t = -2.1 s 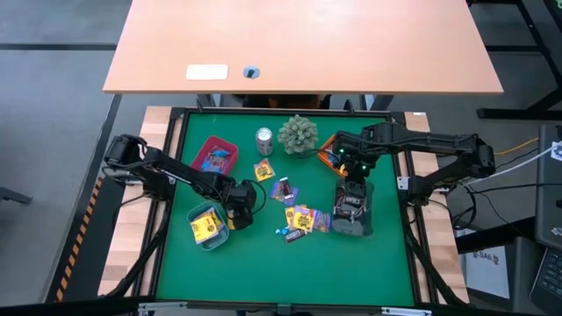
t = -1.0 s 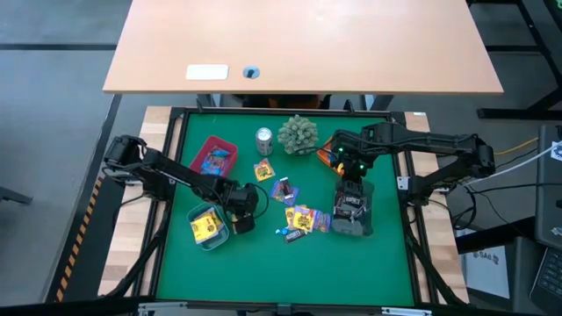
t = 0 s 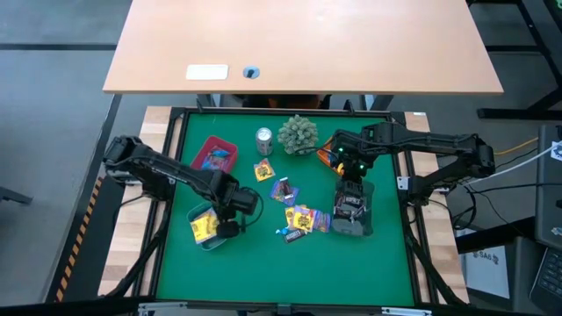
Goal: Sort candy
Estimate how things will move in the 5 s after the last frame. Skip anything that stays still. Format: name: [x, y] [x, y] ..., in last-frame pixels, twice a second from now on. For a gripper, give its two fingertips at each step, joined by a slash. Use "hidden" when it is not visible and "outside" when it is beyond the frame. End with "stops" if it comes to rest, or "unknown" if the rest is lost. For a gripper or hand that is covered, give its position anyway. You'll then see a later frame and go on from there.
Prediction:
yellow candy packet: [221, 224] [212, 229] stops
robot's left gripper: [229, 216]/[229, 216] [220, 223]/[220, 223] [223, 220]/[224, 225] [245, 213]/[247, 221] [257, 208]/[259, 216] stops
robot's right gripper: [342, 188]/[342, 182] [342, 188]/[342, 182] [342, 188]/[342, 182] [331, 185]/[331, 179] [316, 180]/[317, 173] [298, 185]/[299, 174] [288, 183]/[293, 173] [285, 191]/[290, 181] [279, 195]/[284, 185] stops

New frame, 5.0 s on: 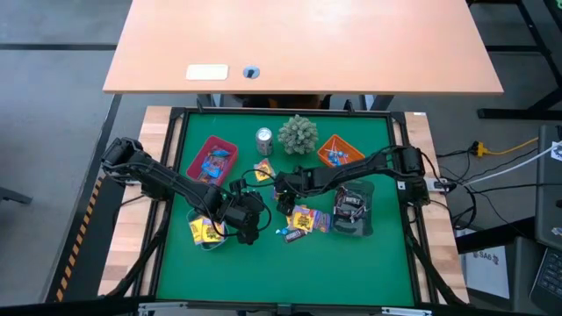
robot's left gripper: [257, 205]/[259, 214] [258, 205]/[259, 214] [258, 205]/[259, 214] [258, 205]/[259, 214] [258, 205]/[260, 214] [259, 205]/[260, 214] [259, 205]/[260, 214] [259, 206]/[260, 214] [269, 199]/[271, 208] [276, 186]/[278, 194] [277, 180]/[279, 189]
robot's right gripper: [280, 199]/[285, 187] [280, 197]/[284, 190] [281, 195]/[283, 190] [280, 194]/[282, 188] [280, 198]/[282, 192] [279, 198]/[281, 193] [280, 196]/[280, 196] [282, 193]/[282, 192] [307, 197]/[307, 197] [352, 207]/[352, 207] [353, 211]/[353, 205]

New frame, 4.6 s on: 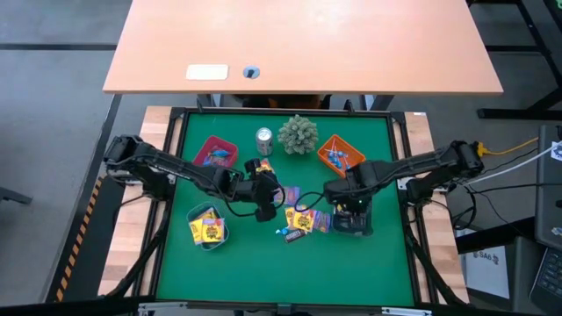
purple candy packet: [286, 195] [287, 195] [287, 195] [288, 195] [287, 195] [281, 192] [262, 183] [231, 175] [213, 171] [212, 167] [214, 162]
robot's left gripper: [276, 183]/[278, 192] [278, 179]/[281, 189] [285, 181]/[287, 193] [288, 190]/[288, 201] [288, 192]/[288, 199] [285, 193]/[285, 193] [268, 185]/[268, 185] [223, 159]/[223, 159] [211, 147]/[212, 148] [213, 144]/[216, 149] [234, 155]/[237, 161]
robot's right gripper: [353, 209]/[353, 208] [353, 211]/[353, 203] [349, 211]/[350, 202] [346, 212]/[347, 202] [345, 212]/[345, 202] [342, 213]/[343, 203] [332, 214]/[332, 204] [314, 215]/[312, 205] [313, 213]/[312, 203] [313, 213]/[311, 203] [304, 217]/[300, 208]

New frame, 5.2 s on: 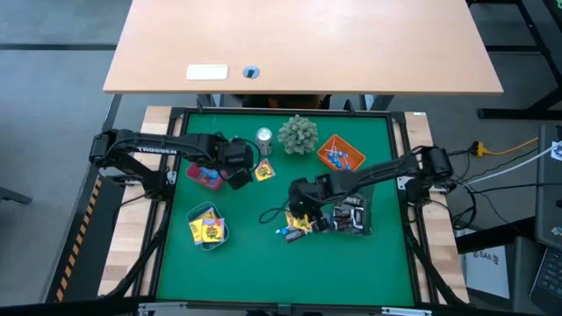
yellow candy packet: [304, 219] [304, 219] [304, 219] [304, 220] [305, 220] [304, 222] [302, 218] [299, 210] [291, 198] [285, 191] [285, 190]
robot's left gripper: [235, 158]/[238, 163] [236, 159]/[239, 164] [236, 159]/[239, 164] [236, 159]/[239, 164] [236, 159]/[239, 164] [236, 159]/[239, 164] [238, 159]/[241, 165] [243, 164]/[246, 170] [244, 171]/[246, 177] [254, 185]/[255, 191] [275, 196]/[275, 204]
robot's right gripper: [301, 217]/[297, 208] [300, 212]/[297, 204] [300, 212]/[297, 204] [299, 214]/[296, 206] [300, 214]/[297, 206] [299, 211]/[298, 209] [301, 210]/[301, 210] [299, 200]/[299, 200] [291, 185]/[291, 185] [286, 176]/[286, 176] [287, 179]/[287, 179]

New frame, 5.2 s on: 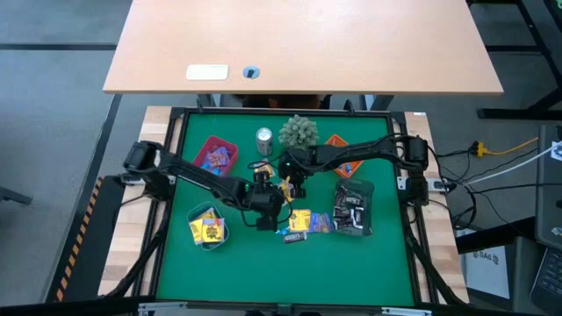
yellow candy packet: [285, 190] [285, 190] [285, 190] [283, 196] [255, 205] [226, 220] [216, 226] [214, 229] [213, 230] stops
robot's left gripper: [276, 194]/[278, 205] [278, 190]/[279, 201] [278, 195]/[279, 200] [277, 200]/[277, 200] [249, 209]/[249, 209] [213, 221]/[213, 221] [204, 232]/[204, 232] [204, 230]/[204, 231] [200, 232]/[202, 238] [205, 238]/[206, 243] [213, 236]/[214, 241]
robot's right gripper: [287, 179]/[287, 179] [287, 179]/[287, 179] [286, 180]/[286, 179] [289, 180]/[289, 173] [282, 172]/[282, 165] [281, 172]/[281, 165] [281, 171]/[280, 164] [279, 171]/[279, 164] [276, 170]/[276, 163] [273, 169]/[273, 162] [268, 174]/[269, 168]

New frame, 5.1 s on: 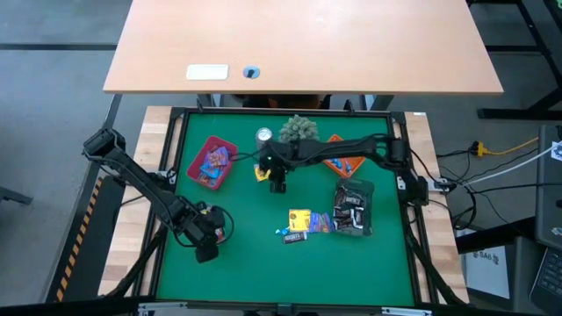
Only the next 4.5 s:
yellow candy packet: [263, 170] [263, 171] [263, 172] [261, 178] [252, 186] [245, 187] [243, 189] [242, 191] [241, 193] [241, 216]
robot's left gripper: [213, 235]/[215, 241] [215, 233]/[216, 239] [216, 233]/[217, 239] [221, 227]/[222, 233] [235, 211]/[237, 218] [240, 196]/[242, 206] [241, 193]/[242, 203] [241, 194]/[242, 203] [241, 200]/[241, 200] [243, 217]/[243, 217]
robot's right gripper: [268, 176]/[269, 169] [267, 178]/[267, 172] [267, 178]/[268, 174] [267, 181]/[267, 181] [254, 190]/[254, 190] [250, 193]/[250, 193] [249, 195]/[249, 195] [245, 199]/[245, 199] [245, 199]/[245, 198] [250, 206]/[249, 203]

